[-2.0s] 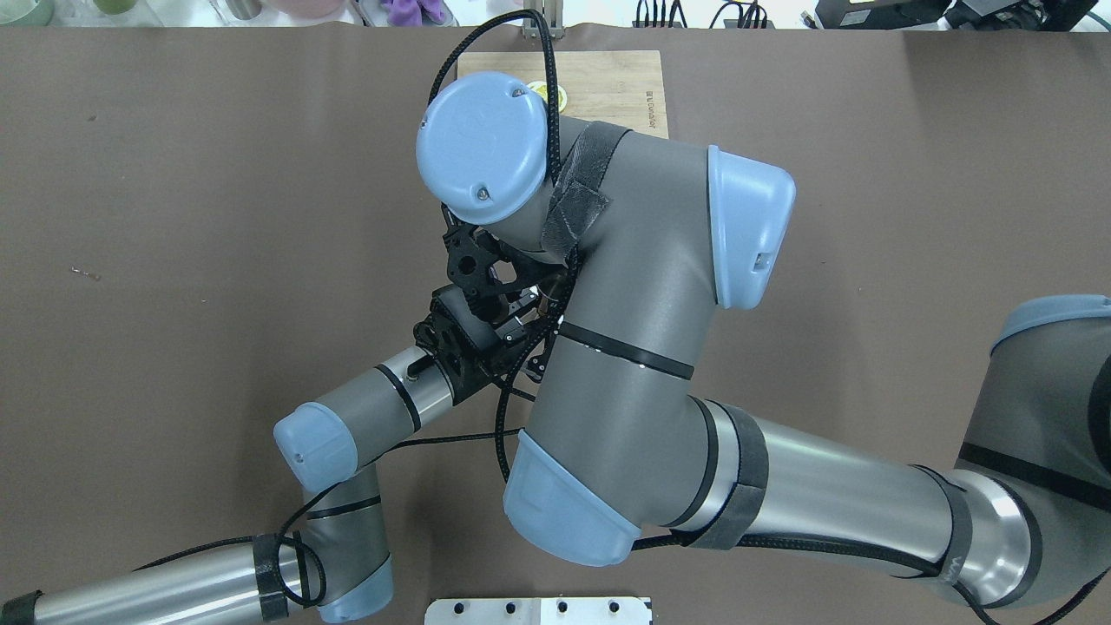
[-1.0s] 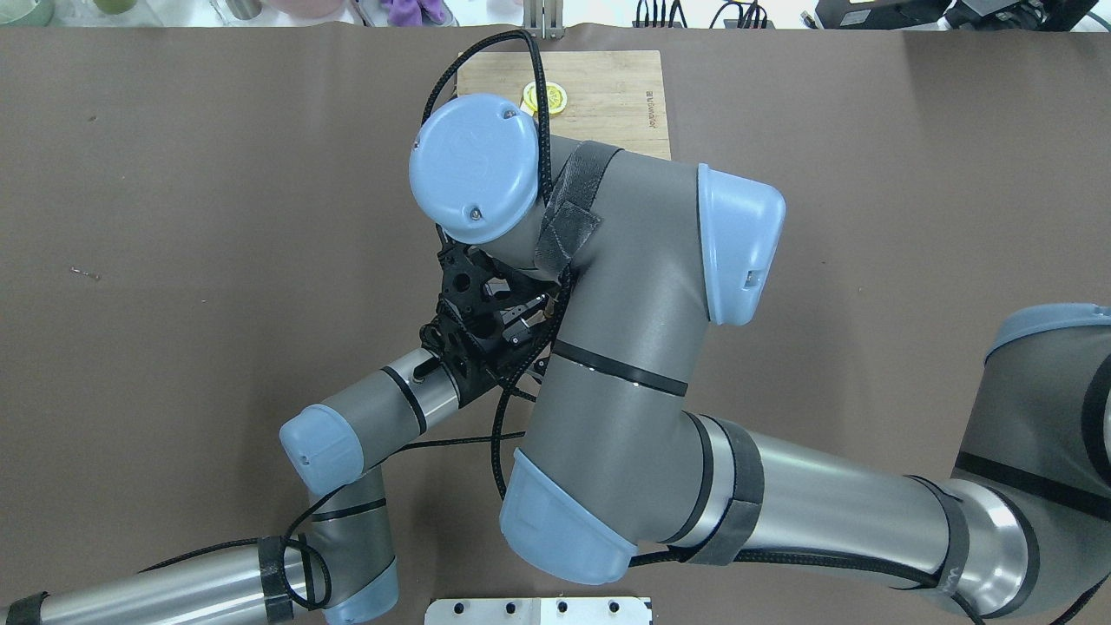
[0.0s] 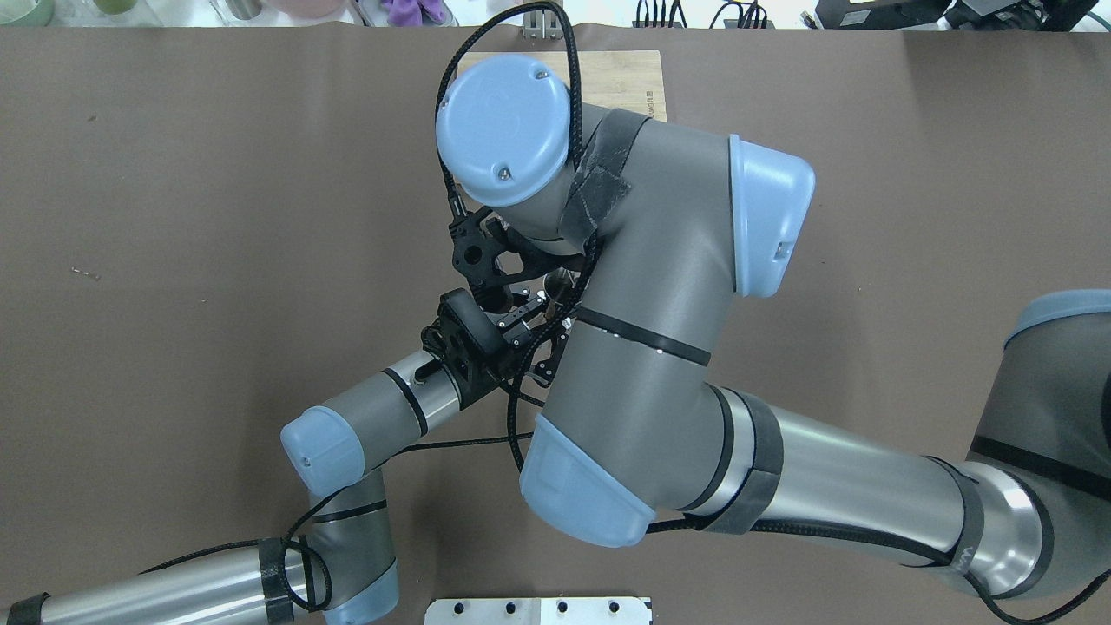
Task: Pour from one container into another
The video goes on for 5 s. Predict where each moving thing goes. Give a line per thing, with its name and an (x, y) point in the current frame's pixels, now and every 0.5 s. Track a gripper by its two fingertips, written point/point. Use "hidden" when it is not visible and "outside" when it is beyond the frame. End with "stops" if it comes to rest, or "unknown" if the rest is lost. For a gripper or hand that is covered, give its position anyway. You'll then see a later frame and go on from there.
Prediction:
steel jigger: (554, 306) (554, 295) (554, 284) (554, 273) (490, 235) (420, 194) (366, 174) (351, 175) (330, 176) (257, 183) (209, 231)
small clear glass cup: hidden hidden hidden (644, 196) (672, 180) (702, 163) (734, 152) (775, 159) (814, 171) (837, 184) (849, 203)
robot's left gripper: (571, 294)/(582, 306) (571, 295)/(581, 307) (568, 293)/(579, 305) (559, 267)/(570, 280) (494, 192)/(506, 206) (419, 167)/(430, 180) (371, 169)/(383, 181) (360, 168)/(371, 181) (343, 168)/(355, 180) (271, 164)/(286, 175) (223, 231)/(240, 238)
robot's right gripper: (621, 285)/(604, 246) (635, 252)/(621, 213) (653, 235)/(640, 196) (665, 223)/(654, 184) (683, 207)/(673, 169) (712, 193)/(704, 155) (735, 187)/(736, 148) (766, 191)/(774, 154) (798, 202)/(812, 169) (815, 211)/(833, 182) (826, 226)/(842, 198)

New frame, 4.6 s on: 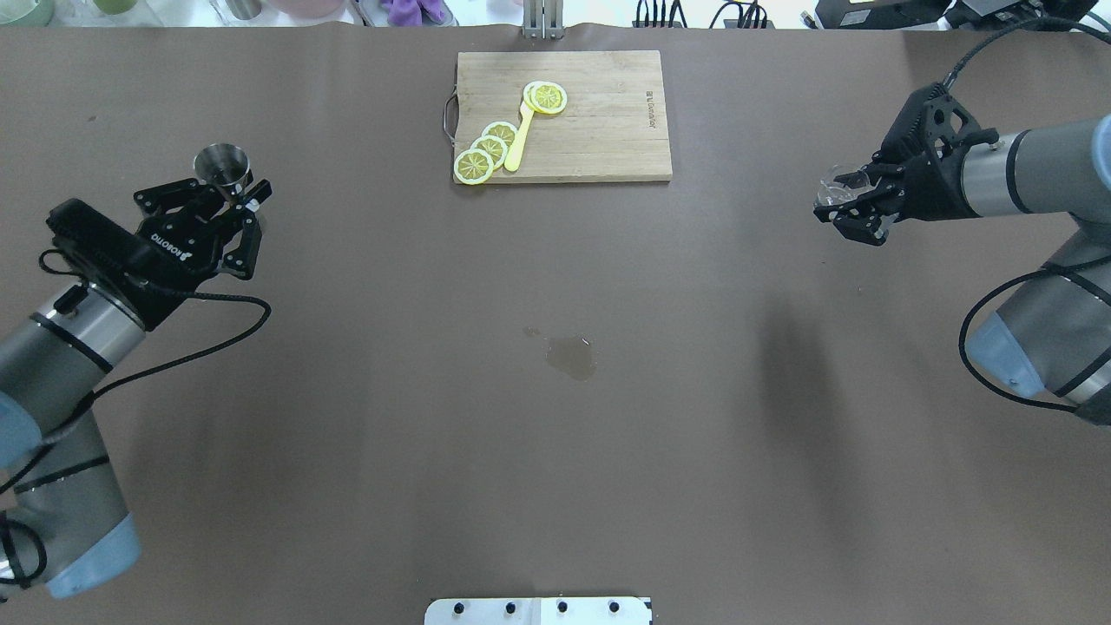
steel jigger: (240, 184) (199, 246) (163, 257) (127, 260) (107, 266) (121, 280) (127, 293) (128, 304) (134, 316) (145, 331) (143, 336)
small clear glass cup: (842, 187) (851, 208) (854, 225) (856, 241) (857, 258) (857, 268) stops
robot's left gripper: (255, 178)/(271, 188) (214, 238)/(231, 243) (162, 250)/(180, 253) (126, 243)/(144, 243) (117, 245)/(134, 242) (133, 262)/(150, 260) (135, 271)/(152, 269) (135, 281)/(152, 279) (139, 291)/(155, 289) (150, 309)/(167, 307) (147, 310)/(164, 310)
robot's right gripper: (817, 214)/(834, 185) (829, 230)/(844, 202) (836, 239)/(850, 212) (839, 254)/(852, 227) (836, 276)/(847, 250) (836, 285)/(847, 259) (838, 287)/(848, 261) (838, 287)/(849, 261) (837, 286)/(849, 259) (839, 293)/(859, 245) (841, 270)/(863, 220)

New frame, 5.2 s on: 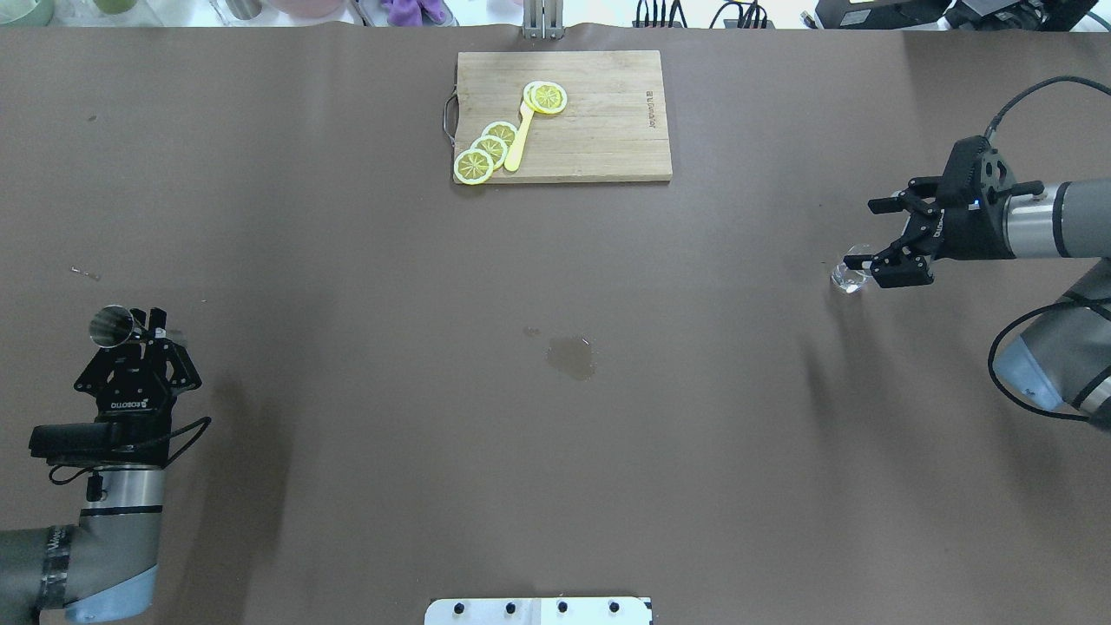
steel jigger: (141, 337) (119, 338) (116, 342) (120, 347) (119, 343) (116, 339) (116, 339) (119, 341) (126, 346) (132, 351) (137, 353)
robot's left gripper: (142, 310)/(158, 309) (117, 312)/(133, 311) (115, 315)/(132, 315) (118, 319)/(135, 319) (115, 314)/(132, 314) (112, 310)/(130, 310) (113, 311)/(130, 310) (116, 313)/(132, 313) (123, 318)/(140, 318) stops
robot's right gripper: (845, 261)/(868, 209) (880, 218)/(909, 165) (939, 187)/(978, 141) (1025, 180)/(1081, 151) outside outside outside outside stops

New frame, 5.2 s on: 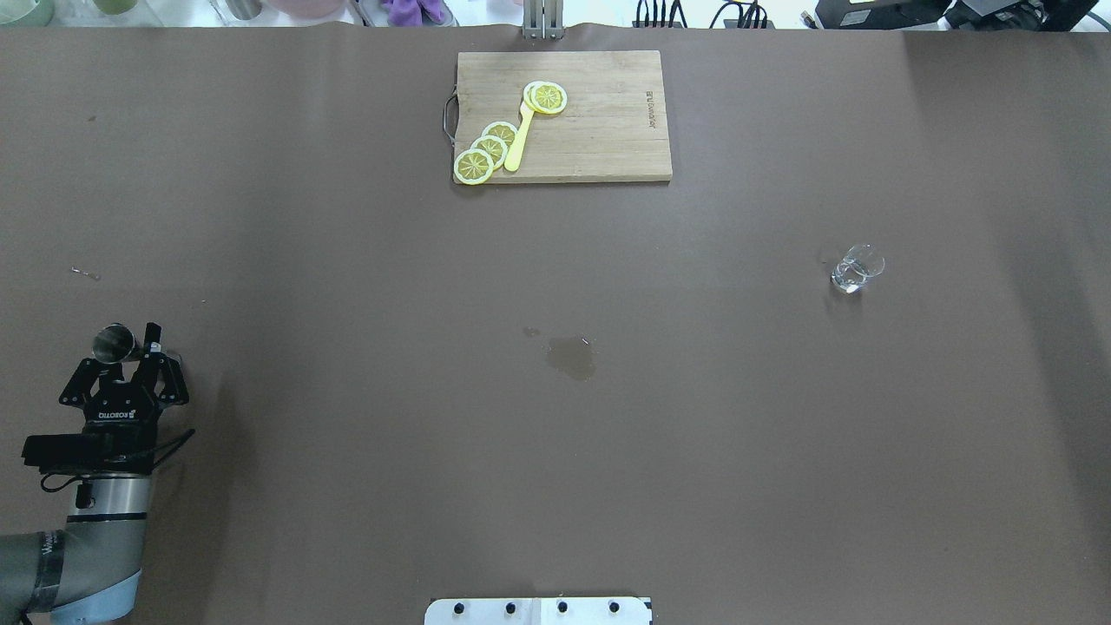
robot's left gripper: (126, 324)/(151, 324) (120, 327)/(159, 327) (102, 336)/(174, 336) (104, 334)/(178, 335) (106, 335)/(178, 337) (100, 336)/(171, 340) (88, 337)/(160, 342) (72, 337)/(146, 343) (52, 339)/(127, 347) (58, 329)/(134, 337) (78, 319)/(160, 323)

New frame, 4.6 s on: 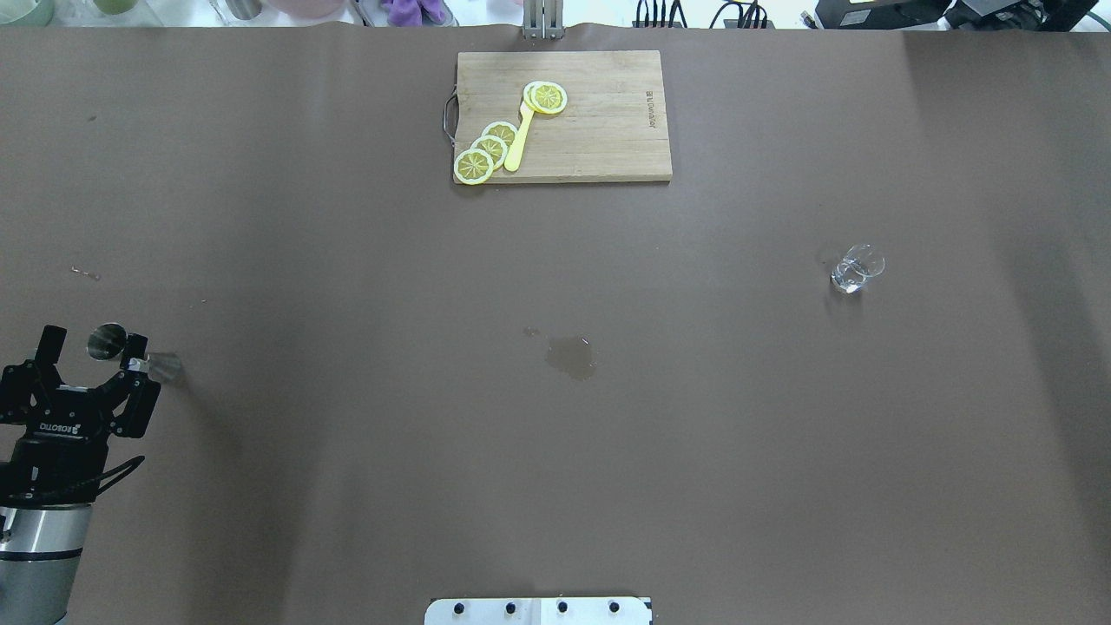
robot's left gripper: (59, 326)/(137, 334) (92, 318)/(174, 320) (142, 314)/(228, 316) (162, 314)/(250, 317) (169, 265)/(258, 280) (154, 132)/(246, 160) (98, 18)/(180, 53) (38, 0)/(114, 31) outside outside outside

